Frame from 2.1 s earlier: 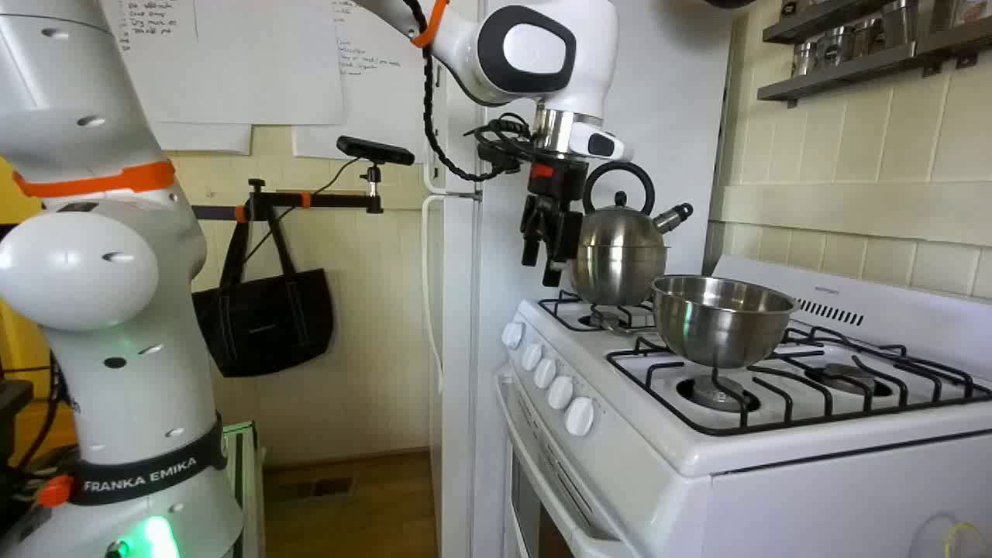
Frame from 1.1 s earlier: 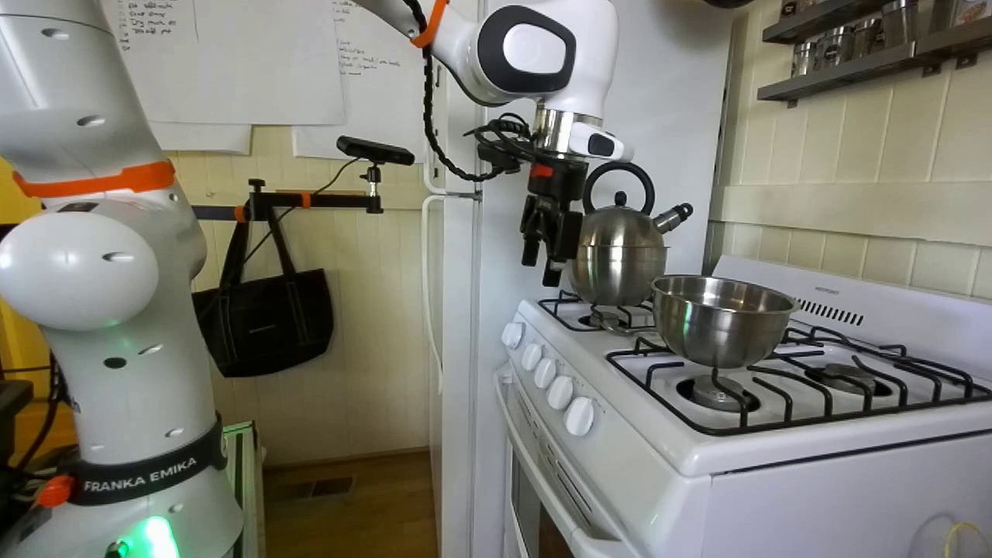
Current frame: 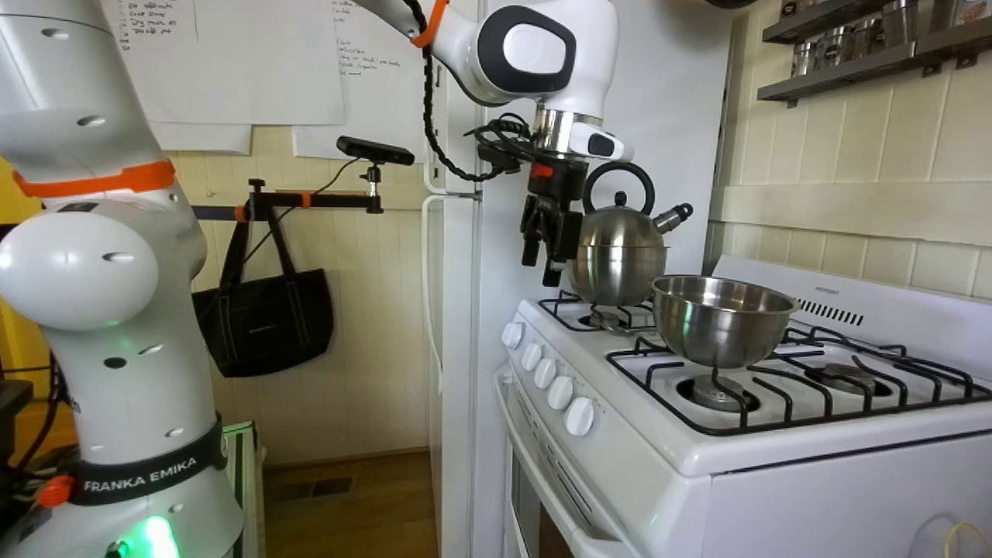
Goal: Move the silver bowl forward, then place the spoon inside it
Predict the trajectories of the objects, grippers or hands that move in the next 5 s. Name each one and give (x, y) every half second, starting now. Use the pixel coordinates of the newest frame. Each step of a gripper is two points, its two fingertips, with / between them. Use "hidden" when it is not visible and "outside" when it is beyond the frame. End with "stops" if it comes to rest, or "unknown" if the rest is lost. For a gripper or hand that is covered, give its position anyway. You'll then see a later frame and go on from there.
gripper: (550, 287)/(529, 268) (550, 287)/(529, 268) (550, 287)/(529, 268) (550, 287)/(529, 268) (550, 287)/(529, 268) (582, 287)/(559, 268) (646, 262)/(612, 252) (674, 242)/(620, 241) (710, 203)/(649, 214) (693, 220)/(633, 225) (696, 244)/(633, 249)

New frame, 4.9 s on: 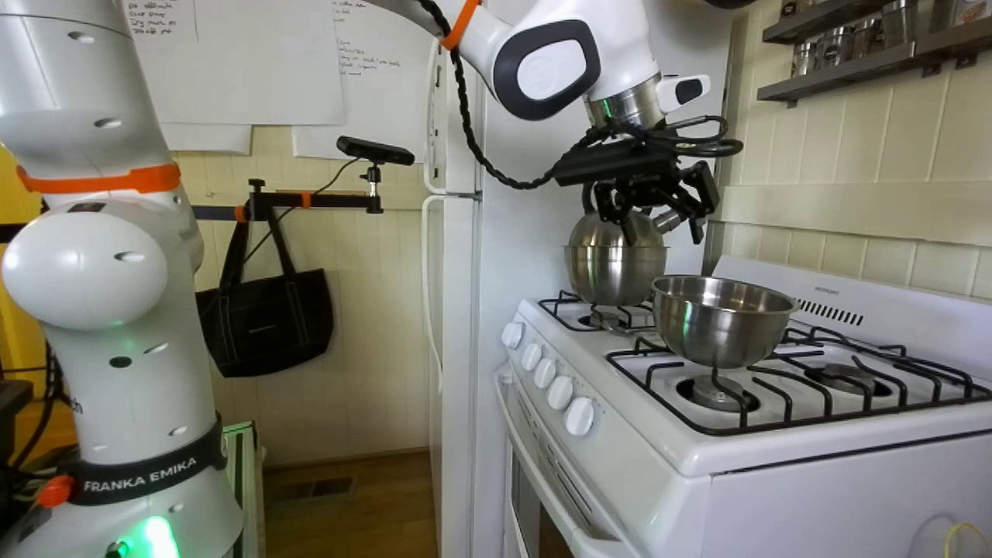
silver bowl: (724, 319) (724, 319) (724, 319) (724, 319) (724, 319) (724, 321) (748, 319) (840, 271) (930, 196) (955, 165) (913, 193)
gripper: (696, 241)/(634, 244) (691, 243)/(629, 253) (691, 265)/(629, 272) (693, 284)/(635, 287) (687, 291)/(645, 293) (681, 293)/(651, 294) (681, 296)/(675, 297) (761, 259)/(754, 261) (862, 186)/(852, 189) (898, 156)/(888, 159) (829, 172)/(821, 174)

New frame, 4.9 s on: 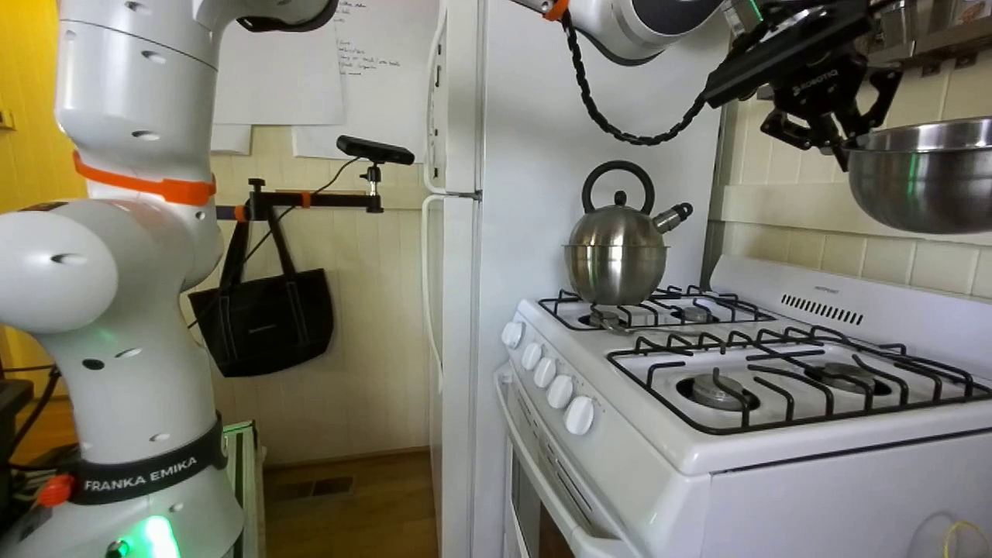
silver bowl: (935, 175) (852, 243) (857, 258) (869, 268) (871, 280) (854, 298) (853, 309) stops
gripper: (863, 165)/(853, 168) (776, 226)/(770, 228) (796, 279)/(789, 280) (812, 266)/(805, 268) (802, 270)/(795, 272) (786, 283)/(780, 285) (783, 294)/(777, 295) (787, 295)/(781, 296) (798, 286)/(768, 291) (823, 251)/(760, 269) (780, 202)/(720, 223)

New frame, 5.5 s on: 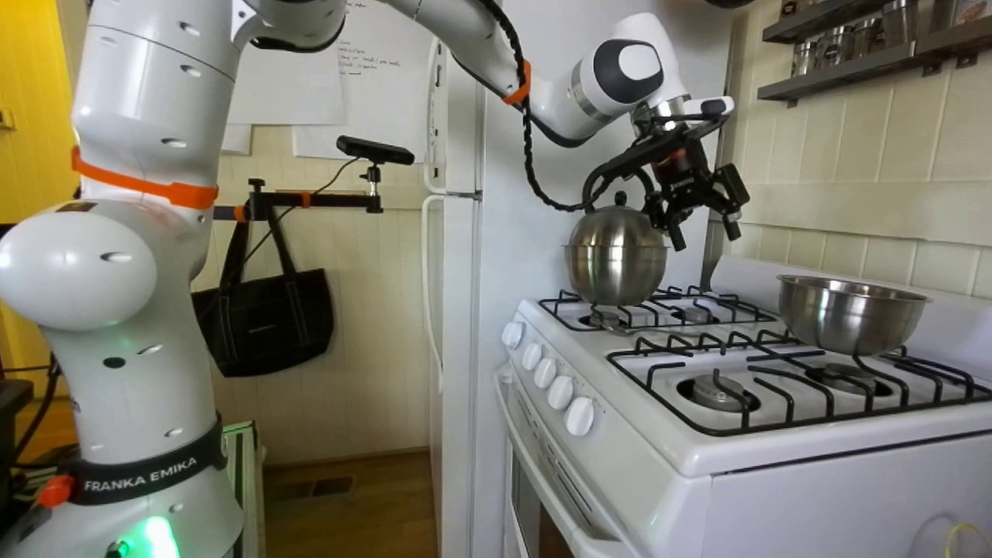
gripper: (736, 237)/(684, 248) (724, 265)/(677, 269) (713, 302)/(673, 284) (694, 311)/(655, 290) (679, 330)/(643, 308) (668, 334)/(644, 318) (667, 328)/(645, 315) (661, 334)/(641, 322) stops

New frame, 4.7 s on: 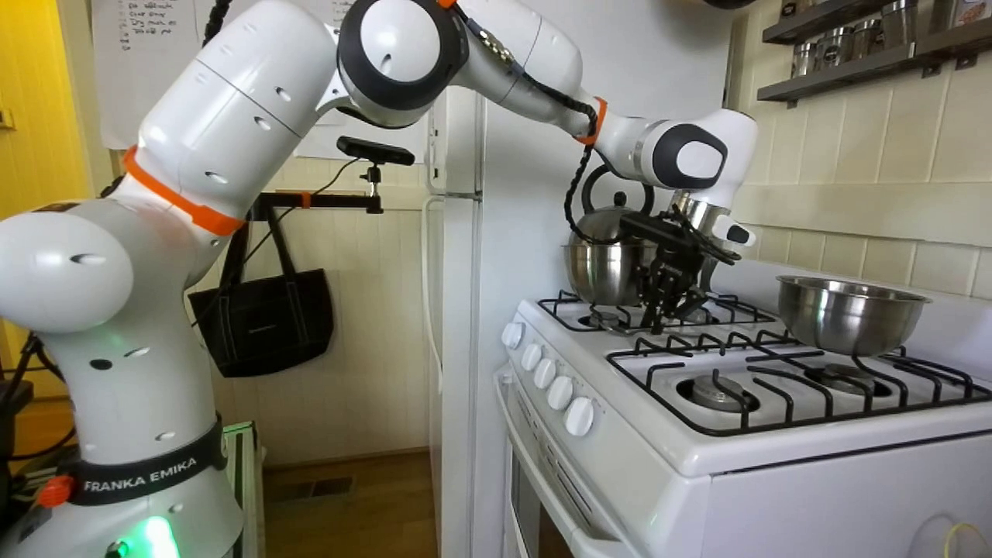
metal spoon: (646, 327) (646, 327) (646, 327) (646, 327) (648, 328) (674, 315) (710, 297) (734, 266) (770, 254) (847, 225) (890, 207)
gripper: (656, 335)/(645, 328) (656, 334)/(645, 328) (660, 332)/(646, 323) (656, 337)/(641, 324) (647, 336)/(643, 332) (659, 336)/(656, 334) (703, 308)/(700, 306) (729, 272)/(725, 270) (767, 263)/(763, 262) (855, 231)/(849, 231) (890, 219)/(883, 219)

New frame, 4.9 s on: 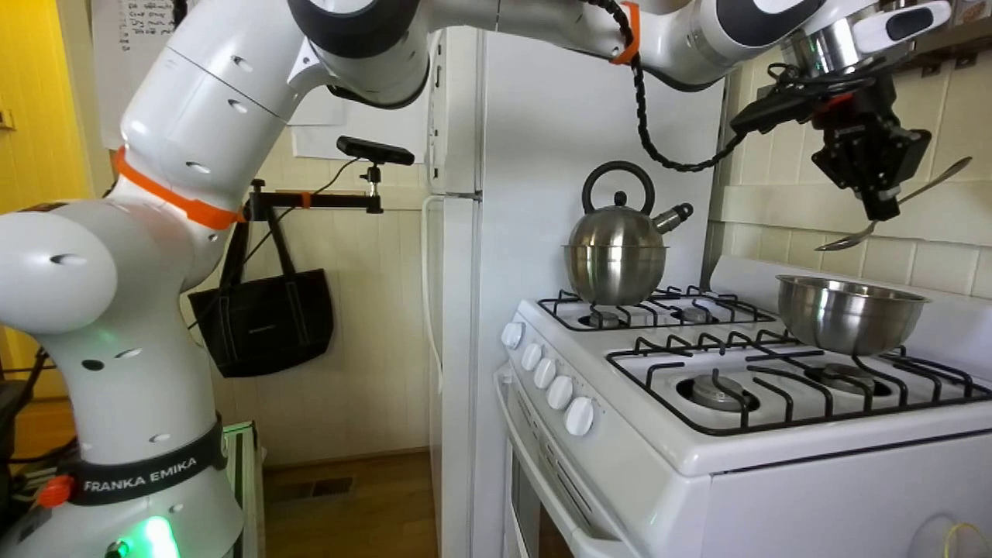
metal spoon: (890, 208) (893, 203) (916, 201) (917, 195) (910, 189) (895, 184) (868, 222) (876, 251) (878, 270) (880, 289) (887, 303)
gripper: (891, 218)/(884, 218) (893, 215)/(887, 215) (913, 209)/(906, 209) (935, 197)/(929, 197) (915, 209)/(909, 209) (897, 193)/(892, 193) (859, 235)/(855, 233) (870, 265)/(866, 264) (876, 290)/(872, 289) (875, 304)/(870, 303) (871, 308)/(860, 306)

